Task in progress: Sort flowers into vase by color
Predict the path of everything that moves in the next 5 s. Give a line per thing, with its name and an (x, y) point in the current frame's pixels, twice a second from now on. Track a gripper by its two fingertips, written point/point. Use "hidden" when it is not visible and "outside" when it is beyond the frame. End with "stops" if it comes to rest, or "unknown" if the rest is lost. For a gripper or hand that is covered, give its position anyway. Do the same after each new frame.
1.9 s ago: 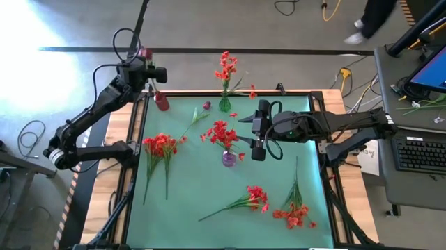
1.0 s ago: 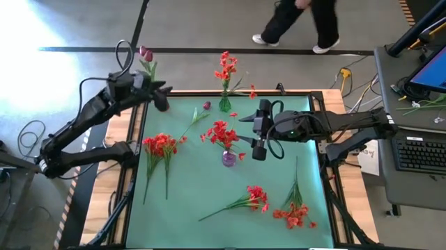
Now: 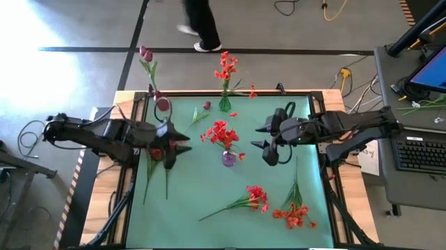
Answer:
robot's left gripper: (190, 140)/(192, 148) (184, 160)/(186, 168) (197, 185)/(196, 195) (214, 201)/(214, 211) (223, 203)/(222, 212) (232, 205)/(232, 214) (229, 201)/(231, 208) (229, 203)/(229, 203) (222, 205)/(222, 205) (212, 198)/(212, 198) (223, 201)/(223, 201)
robot's right gripper: (253, 142)/(256, 131) (273, 163)/(279, 154) (280, 183)/(284, 172) (274, 189)/(277, 177) (270, 192)/(273, 178) (269, 195)/(272, 182) (269, 195)/(271, 182) (267, 195)/(269, 181) (269, 193)/(270, 180) (246, 208)/(245, 193) (234, 210)/(233, 195)

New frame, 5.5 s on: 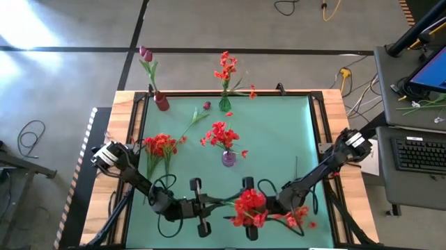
red flower bunch: (238, 206) (239, 207) (239, 201) (255, 164) (260, 145) (249, 133) (247, 133) (247, 134) (245, 135) (241, 138) (238, 140)
robot's left gripper: (225, 201)/(225, 201) (225, 201)/(225, 201) (220, 188)/(224, 196) (230, 209)/(229, 218) (210, 198)/(209, 202) (192, 180)/(192, 182) (191, 172)/(191, 174) (191, 167)/(191, 169) stops
robot's right gripper: (224, 217)/(223, 202) (223, 208)/(223, 206) (225, 198)/(225, 198) (247, 163)/(247, 162) (249, 145)/(249, 144) (239, 133)/(239, 132) (238, 134)/(238, 133) (238, 134)/(238, 134) (234, 137)/(234, 136) (233, 139)/(235, 134) (229, 142)/(233, 135)

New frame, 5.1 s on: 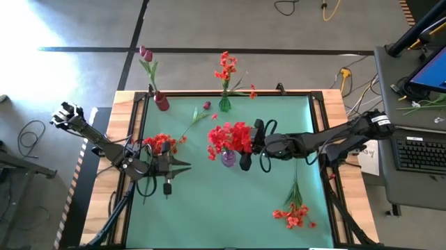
robot's left gripper: (191, 166)/(191, 168) (191, 165)/(191, 167) (191, 162)/(191, 164) (191, 161)/(191, 163) (191, 160)/(191, 162) (194, 164)/(194, 166) (186, 159)/(187, 160) (189, 155)/(190, 157) (189, 156)/(190, 157) (189, 156)/(190, 157) (186, 154)/(186, 156)
robot's right gripper: (229, 143)/(233, 135) (230, 144)/(235, 133) (236, 144)/(243, 129) (239, 144)/(244, 130) (243, 140)/(248, 125) (254, 133)/(259, 118) stops

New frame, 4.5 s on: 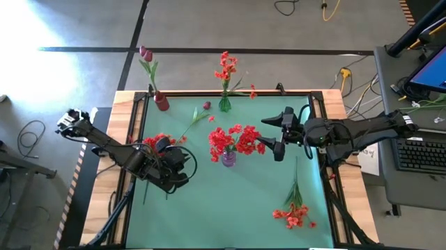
robot's right gripper: (256, 137)/(261, 121) (257, 134)/(262, 119) (258, 129)/(264, 114) (258, 129)/(264, 114) (258, 129)/(264, 114) (258, 129)/(264, 114) (258, 129)/(264, 114) (258, 127)/(265, 112) (258, 127)/(265, 112) (260, 122)/(268, 108) (263, 113)/(275, 101)

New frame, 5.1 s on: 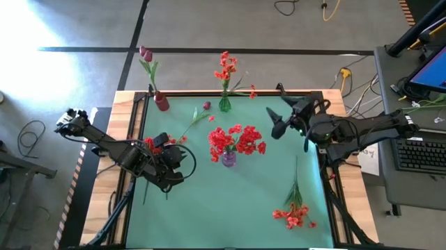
robot's left gripper: (186, 153)/(186, 155) (186, 153)/(186, 155) (186, 153)/(186, 155) (186, 153)/(186, 155) (182, 161)/(182, 163) (171, 165)/(172, 167) (162, 169)/(164, 171) (151, 177)/(152, 178) (149, 174)/(152, 176) (145, 171)/(151, 174) (148, 173)/(155, 177)
robot's right gripper: (267, 108)/(279, 97) (270, 105)/(284, 95) (270, 106)/(283, 95) (267, 112)/(280, 100) (264, 125)/(273, 110) stops

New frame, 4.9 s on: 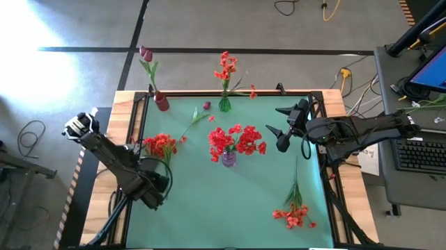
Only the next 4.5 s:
orange flower bunch: (168, 158) (168, 158) (168, 159) (168, 159) (167, 159) (167, 156) (168, 153) (169, 147) (183, 145) (194, 122)
purple tulip: (194, 121) (194, 121) (194, 121) (194, 121) (194, 121) (194, 121) (194, 121) (197, 124) (201, 129) (201, 130)
robot's left gripper: (146, 172)/(153, 175) (156, 173)/(163, 178) (160, 169)/(169, 173) (163, 170)/(172, 173) (166, 171)/(171, 173) (165, 169)/(165, 169) (158, 165)/(158, 165) (155, 160)/(155, 160) (164, 159)/(164, 159) (175, 135)/(175, 135)
robot's right gripper: (266, 125)/(275, 110) (276, 134)/(284, 123) (277, 136)/(285, 125) (277, 136)/(285, 124) (277, 136)/(285, 124) (277, 136)/(285, 124) (277, 136)/(284, 124) (277, 136)/(284, 124) (276, 137)/(283, 124) (264, 131)/(269, 114)

